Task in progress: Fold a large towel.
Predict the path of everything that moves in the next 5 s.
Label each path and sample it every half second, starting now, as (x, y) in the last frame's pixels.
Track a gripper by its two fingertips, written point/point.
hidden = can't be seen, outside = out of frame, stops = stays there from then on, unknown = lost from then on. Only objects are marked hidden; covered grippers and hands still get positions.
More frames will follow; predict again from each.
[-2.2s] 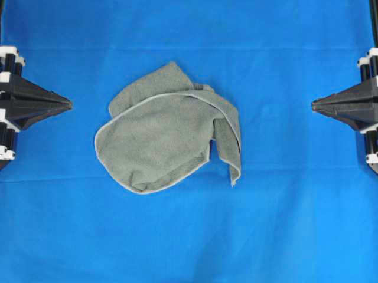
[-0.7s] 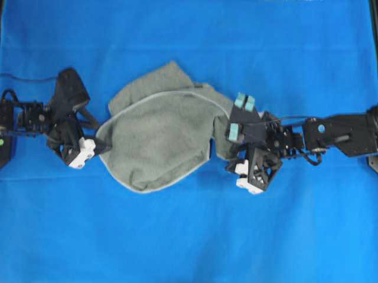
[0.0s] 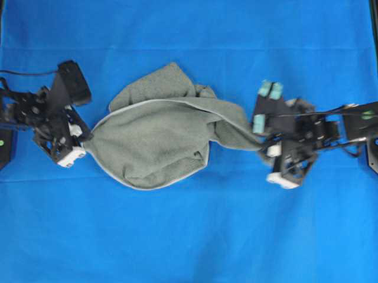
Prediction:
grey towel: (170, 129) (176, 92) (184, 63) (192, 84) (200, 116) (208, 109) (213, 113) (213, 142) (213, 150) stops
robot's left gripper: (94, 133)/(96, 137) (63, 79)/(63, 85) outside outside (42, 58)/(40, 68) (88, 31)/(90, 37) (92, 1)/(95, 7) (94, 121)/(96, 127) (113, 189)/(114, 195) (113, 182)/(116, 208) (108, 165)/(110, 199)
robot's right gripper: (256, 158)/(259, 147) (304, 96)/(308, 82) outside outside (373, 44)/(376, 19) (341, 10)/outside outside (330, 101)/(336, 92) (319, 170)/(324, 161) (316, 187)/(325, 162) (325, 169)/(337, 132)

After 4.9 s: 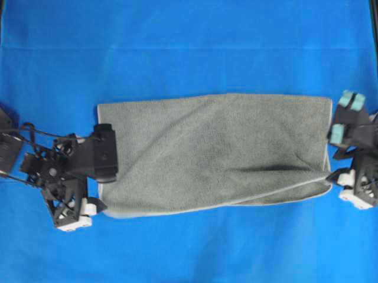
grey towel: (214, 153) (214, 153) (214, 153) (213, 152) (213, 150) (226, 127) (235, 113) (234, 127) (252, 130) (270, 130) (245, 130)
robot's left gripper: (108, 178)/(110, 212) (120, 109)/(125, 140) (113, 90)/(121, 116) (111, 105)/(112, 110) (108, 102)/(110, 107) (111, 121)/(111, 128) (156, 221)/(153, 229) (230, 279)/outside outside (271, 273)/(270, 281) (177, 248)/(177, 255)
robot's right gripper: (325, 185)/(336, 150) (313, 105)/(335, 73) (302, 110)/(321, 83) (306, 103)/(311, 94) (304, 90)/(311, 79) (316, 78)/(323, 65) outside outside outside outside (194, 6)/outside

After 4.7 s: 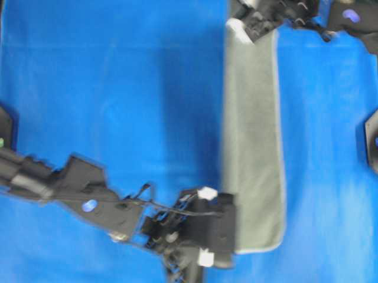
grey towel: (253, 130) (241, 131) (229, 132) (217, 133) (215, 132) (214, 131) (214, 131) (216, 120) (219, 108) (225, 95) (222, 122)
robot's left gripper: (230, 262)/(230, 269) (170, 243)/(169, 250) (175, 222)/(174, 247) (162, 210)/(157, 251) (151, 146)/(148, 187) (156, 35)/(166, 71) (168, 6)/(184, 33) (172, 18)/(178, 28) (174, 1)/(176, 5) outside (155, 69)/(155, 76)
robot's right gripper: outside (192, 8)/outside (183, 15)/outside (199, 23)/outside (220, 23)/outside (235, 30)/outside (252, 44)/(268, 17) (250, 41)/(260, 23) (259, 16)/(265, 5) outside (278, 51)/(286, 37)

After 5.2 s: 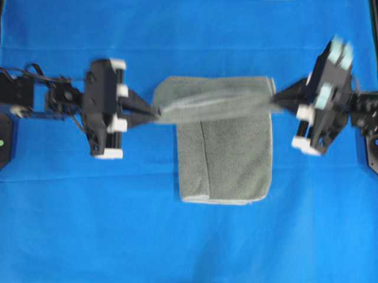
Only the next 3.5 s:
grey towel: (220, 136) (217, 144) stops
robot's left gripper: (153, 117)/(153, 122) (158, 175)/(158, 181) (161, 167)/(157, 194) (153, 187)/(142, 221) (119, 167)/(107, 203) (74, 134)/(67, 168) (50, 134)/(42, 166) (45, 131)/(36, 164)
robot's right gripper: (275, 100)/(280, 86) (265, 167)/(268, 155) (260, 180)/(264, 159) (267, 205)/(269, 168) (292, 161)/(299, 122) (323, 132)/(340, 96) (328, 134)/(344, 99) (335, 149)/(351, 115)

